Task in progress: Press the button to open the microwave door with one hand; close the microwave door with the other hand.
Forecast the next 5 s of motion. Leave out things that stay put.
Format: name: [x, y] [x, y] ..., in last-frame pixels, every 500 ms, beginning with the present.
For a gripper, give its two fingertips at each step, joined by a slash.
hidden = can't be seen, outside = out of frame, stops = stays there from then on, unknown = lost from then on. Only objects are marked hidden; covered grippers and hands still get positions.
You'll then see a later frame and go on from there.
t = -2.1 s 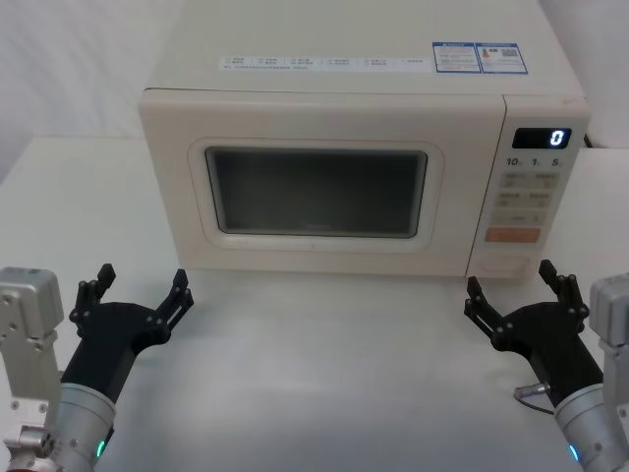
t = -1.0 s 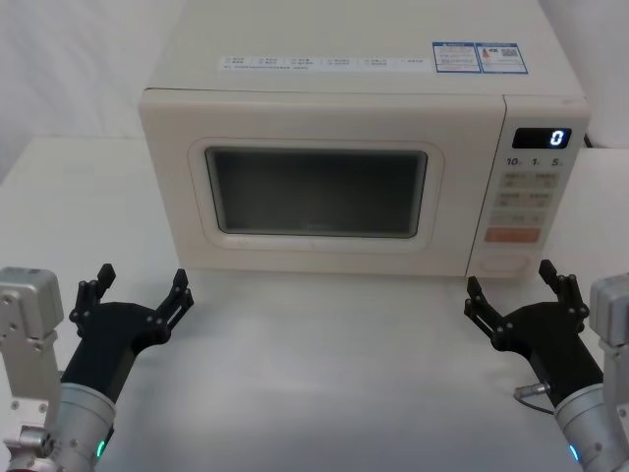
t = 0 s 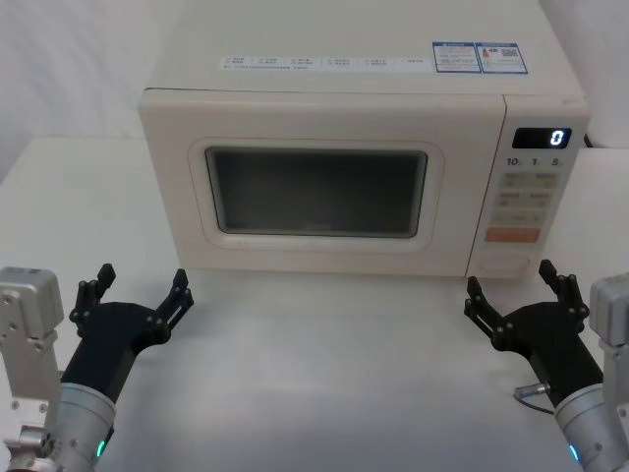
right gripper: [473, 280]/[545, 264] [474, 279]/[543, 264] [486, 275]/[531, 265] [503, 273]/[517, 270] [507, 271]/[515, 270] [507, 271]/[515, 270] [502, 274]/[510, 272] [501, 277]/[509, 277] [495, 277]/[503, 276] [494, 271]/[502, 271] [500, 267]/[507, 266]

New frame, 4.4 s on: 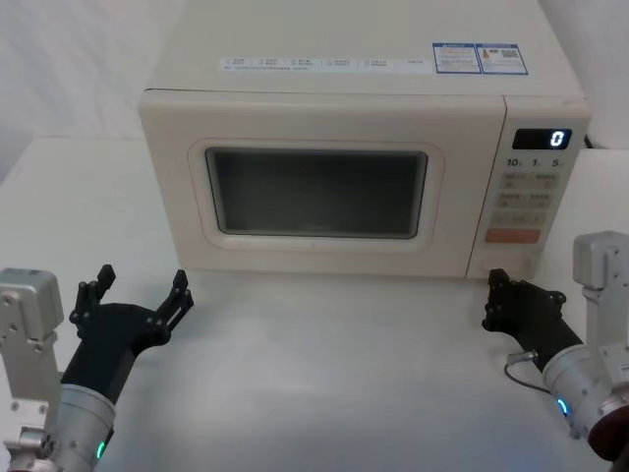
cream microwave door with window: [321, 183] [321, 183] [321, 183] [321, 183] [321, 183] [319, 191] [293, 241] [246, 284] [223, 287] [214, 288] [214, 288]
right gripper: [493, 272]/[501, 271] [499, 268]/[506, 267] [504, 263]/[511, 262] [503, 261]/[510, 260] [498, 258]/[505, 257] [493, 257]/[501, 256] [490, 256]/[498, 255] [493, 260]/[501, 259] [501, 265]/[509, 264] [516, 242]/[524, 240] [558, 210]/[566, 208]

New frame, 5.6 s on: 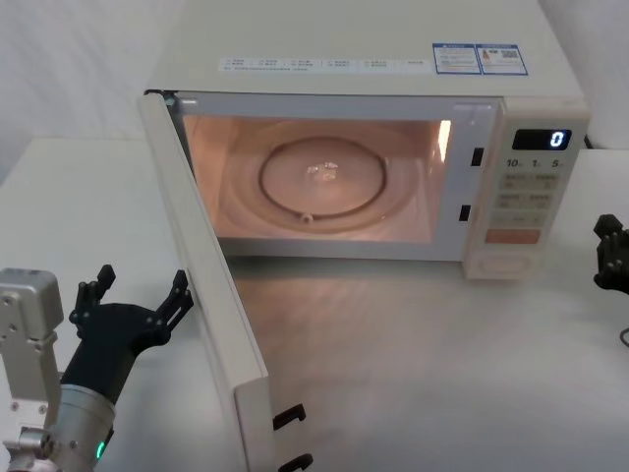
left gripper: [108, 268]/[181, 273] [108, 268]/[181, 273] [108, 268]/[181, 273] [108, 267]/[181, 272] [108, 267]/[181, 272] [108, 266]/[181, 271] [116, 264]/[173, 268] [130, 266]/[157, 269] [136, 269]/[150, 270] stops
right gripper: [602, 218]/[610, 216] [599, 218]/[612, 216] [582, 218]/[623, 211] [571, 219]/[627, 207] stops

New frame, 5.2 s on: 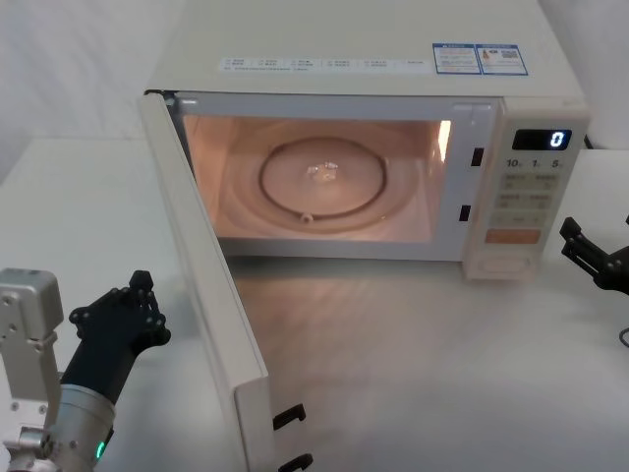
cream microwave door with window: [214, 288] [214, 288] [214, 288] [214, 288] [214, 288] [214, 288] [214, 288] [221, 287] [256, 283] [290, 262] [303, 248]
left gripper: [139, 273]/[146, 274] [131, 272]/[139, 273] [104, 267]/[112, 269] [82, 272]/[90, 275] [90, 274]/[98, 278] [115, 272]/[123, 277] [148, 272]/[156, 278] [182, 259]/[190, 266] [219, 259]/[227, 266] [297, 255]/[304, 262] [366, 246]/[372, 253]

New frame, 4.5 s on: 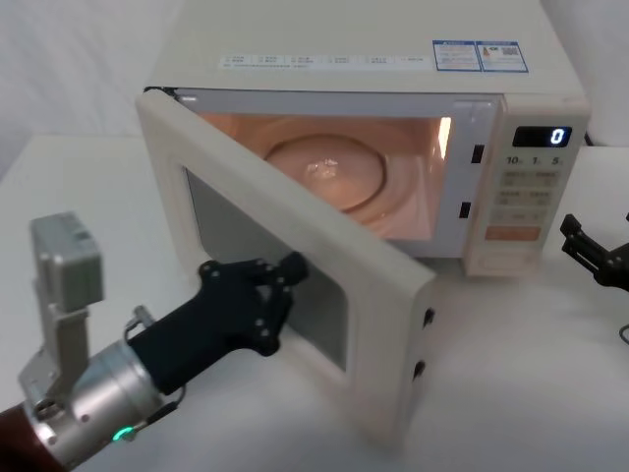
cream microwave door with window: [290, 262] [303, 248] [313, 233] [317, 224] [321, 212] [322, 198] [321, 192] [320, 186] stops
left gripper: [297, 255]/[304, 262] [366, 246]/[372, 253] [416, 228]/[423, 235] [432, 199]/[439, 206] [438, 188]/[445, 195] [442, 168]/[449, 174] [450, 155]/[457, 161] [457, 143]/[464, 148] [465, 130]/[472, 136] [465, 151]/[472, 157] [406, 181]/[413, 186]

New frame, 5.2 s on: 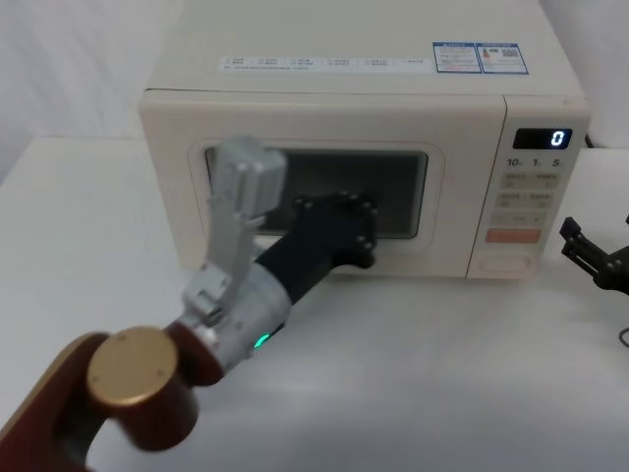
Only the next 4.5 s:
left gripper: [366, 192]/[374, 197] [245, 197]/[253, 199] [145, 213]/[153, 214] [110, 238]/[118, 239] [113, 247]/[121, 248] [119, 246]/[128, 247] [117, 243]/[129, 244] [106, 240]/[142, 243] [92, 242]/[155, 247] [87, 243]/[159, 249]

